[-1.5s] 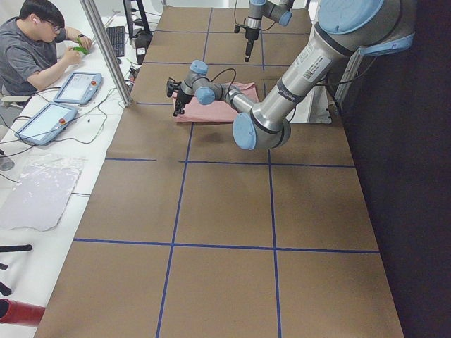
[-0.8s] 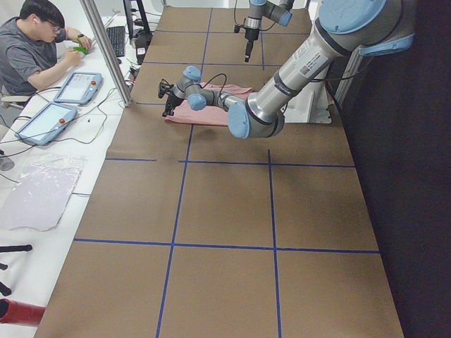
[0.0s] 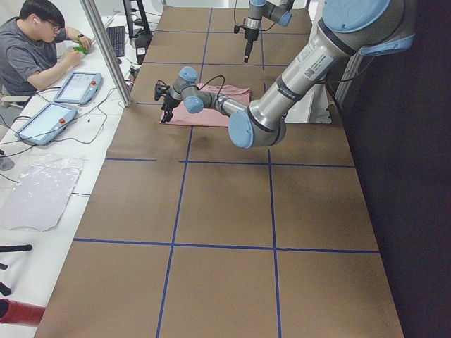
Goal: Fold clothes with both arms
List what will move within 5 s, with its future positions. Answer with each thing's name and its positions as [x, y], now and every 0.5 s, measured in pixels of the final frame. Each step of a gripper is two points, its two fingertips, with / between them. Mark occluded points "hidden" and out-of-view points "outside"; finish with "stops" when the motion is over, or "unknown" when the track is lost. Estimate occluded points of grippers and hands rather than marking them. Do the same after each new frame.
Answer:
robot's left gripper: [163, 122]/[163, 111] [191, 122]/[187, 108] [231, 119]/[223, 108] [248, 124]/[238, 115] [253, 127]/[243, 118] [253, 127]/[246, 120] [254, 127]/[248, 121] [252, 122]/[252, 121] [255, 116]/[255, 116] stops
robot's right gripper: [245, 63]/[247, 59] [245, 63]/[247, 59] [245, 63]/[246, 59] [244, 64]/[246, 59] [244, 63]/[246, 59] [244, 63]/[246, 59] [244, 63]/[245, 59] [243, 62]/[245, 58] [243, 68]/[247, 63] [244, 83]/[250, 76] [244, 92]/[251, 85]

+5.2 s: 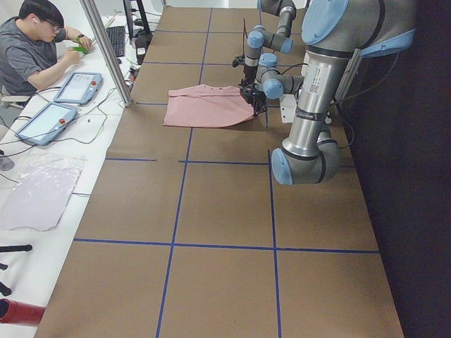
pink shirt: [209, 107] [209, 107] [209, 107] [209, 107] [210, 107] [215, 106] [226, 104] [230, 105] [222, 106] [218, 106] [213, 106]
robot's left gripper: [255, 116]/[255, 116] [255, 116]/[255, 116] [255, 116]/[255, 116] [255, 116]/[255, 116] [255, 115]/[255, 115] [257, 113]/[257, 113] [273, 104]/[273, 104] [273, 101]/[272, 101] [251, 105]/[251, 105] [240, 104]/[240, 103] [209, 107]/[208, 107]
robot's right gripper: [243, 94]/[250, 87] [242, 96]/[250, 89] [243, 96]/[249, 90] [246, 94]/[246, 94] [246, 93]/[246, 93] [249, 88]/[250, 87] [260, 82]/[260, 81] [257, 80]/[258, 79] [243, 77]/[243, 77] [229, 77]/[229, 77] [200, 84]/[201, 84]

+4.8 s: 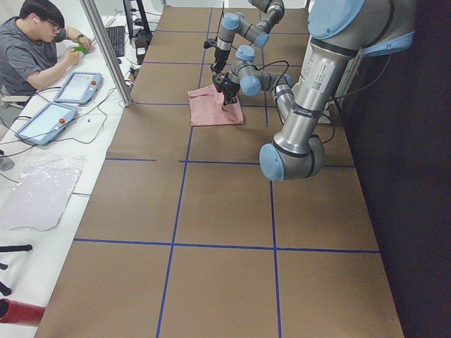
pink shirt: [215, 106] [210, 106] [205, 106] [200, 106] stops
robot's left gripper: [224, 105]/[224, 105] [189, 112]/[189, 111] [177, 119]/[173, 107] [173, 120]/[171, 105] [168, 133]/[171, 118] [165, 159]/[173, 143] [181, 197]/[192, 177] [187, 229]/[196, 207] [189, 239]/[198, 216] [189, 241]/[198, 217] [191, 244]/[199, 221]
robot's right gripper: [214, 80]/[214, 80] [185, 86]/[185, 85] [168, 78]/[176, 74] [167, 59]/[172, 52] [184, 27]/[185, 20] [205, 8]/[204, 2] [210, 4]/outside [216, 7]/[216, 2] [219, 9]/[219, 4] stops

